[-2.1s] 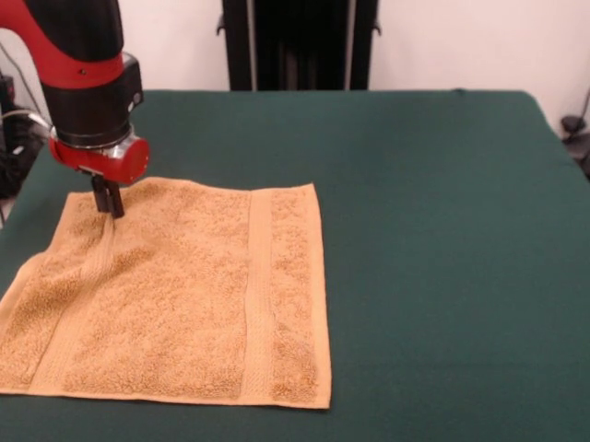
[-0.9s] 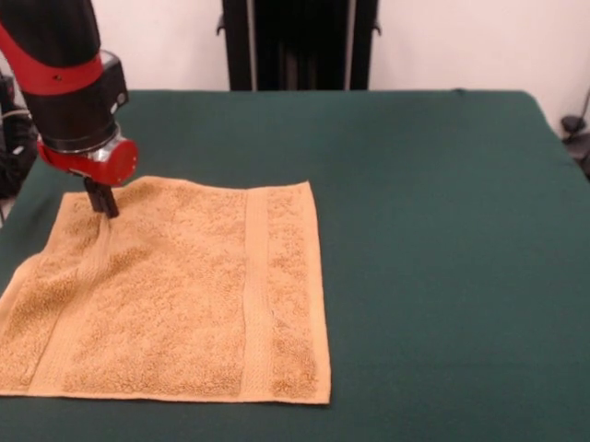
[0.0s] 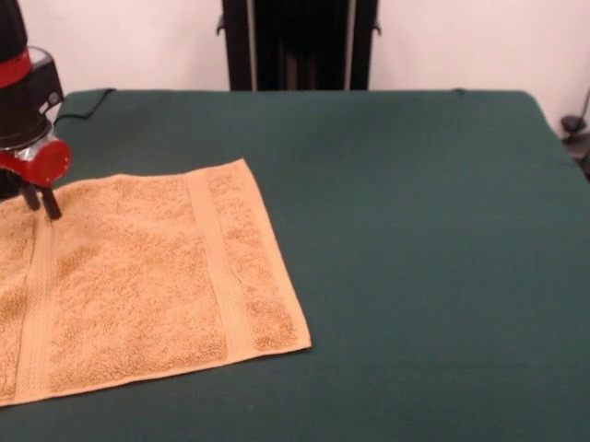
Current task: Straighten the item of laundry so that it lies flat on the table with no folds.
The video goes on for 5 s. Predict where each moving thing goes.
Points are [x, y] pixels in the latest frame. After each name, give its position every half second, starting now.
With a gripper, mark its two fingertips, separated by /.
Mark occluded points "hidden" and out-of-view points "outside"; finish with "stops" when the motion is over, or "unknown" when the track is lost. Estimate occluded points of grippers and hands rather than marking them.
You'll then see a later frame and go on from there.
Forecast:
orange towel: [124, 279] [124, 279] [124, 280] [136, 282] [155, 285] stops
gripper: [54, 217]/[41, 211] [57, 221]/[33, 209] [54, 230]/[30, 218] [72, 250]/[46, 238] [112, 261]/[82, 250] [86, 255]/[56, 243] [8, 207]/outside outside outside [46, 138]/[9, 124] [102, 168]/[64, 154]

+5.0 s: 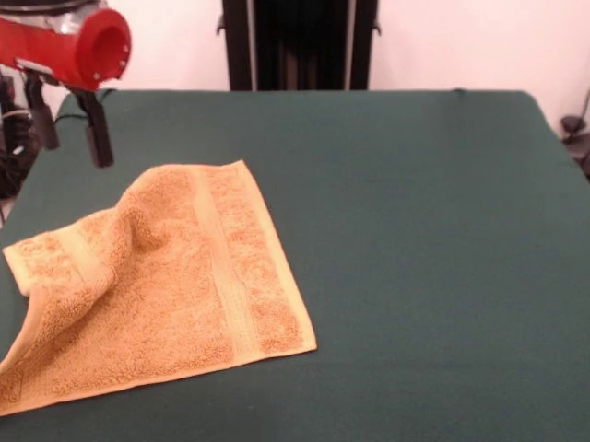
gripper: [92, 160]/[53, 146] [122, 196]/[87, 180] [153, 244]/[123, 223] [197, 281]/[170, 257] [228, 317]/[202, 291] [240, 343]/[216, 315] [260, 351]/[235, 323] [273, 323]/[247, 296] [275, 265]/[249, 240] [265, 267]/[240, 243] [261, 277]/[237, 253]

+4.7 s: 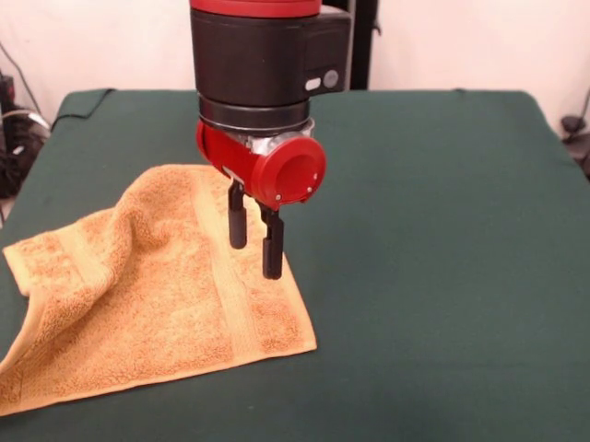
gripper: [262, 273]/[238, 249] [262, 279]/[238, 255] [265, 295]/[243, 270] [270, 316]/[249, 292] [271, 338]/[252, 314] [272, 346]/[254, 321] [272, 346]/[254, 322] [257, 332]/[257, 332] stops

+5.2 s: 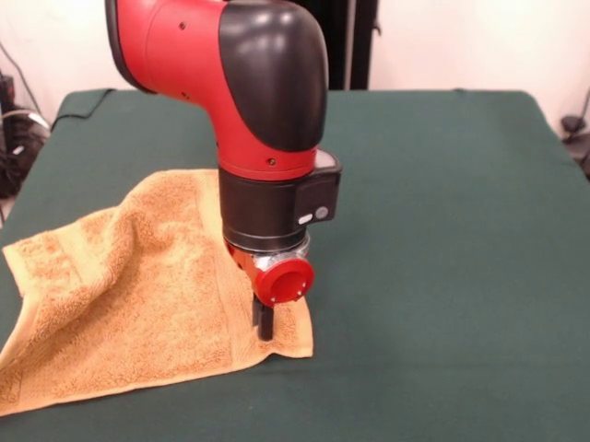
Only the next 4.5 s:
orange towel: [152, 289] [155, 293] [162, 301] [166, 305] [166, 306] [166, 308] [170, 312] [183, 320] [191, 324] [193, 324]
gripper: [258, 334]/[258, 334] [263, 337]/[263, 337] [287, 341]/[287, 341] [294, 345]/[294, 345] [294, 346]/[294, 346] [295, 348]/[295, 348] [302, 354]/[302, 354] [322, 367]/[322, 367] [332, 371]/[332, 371] [334, 374]/[332, 371]

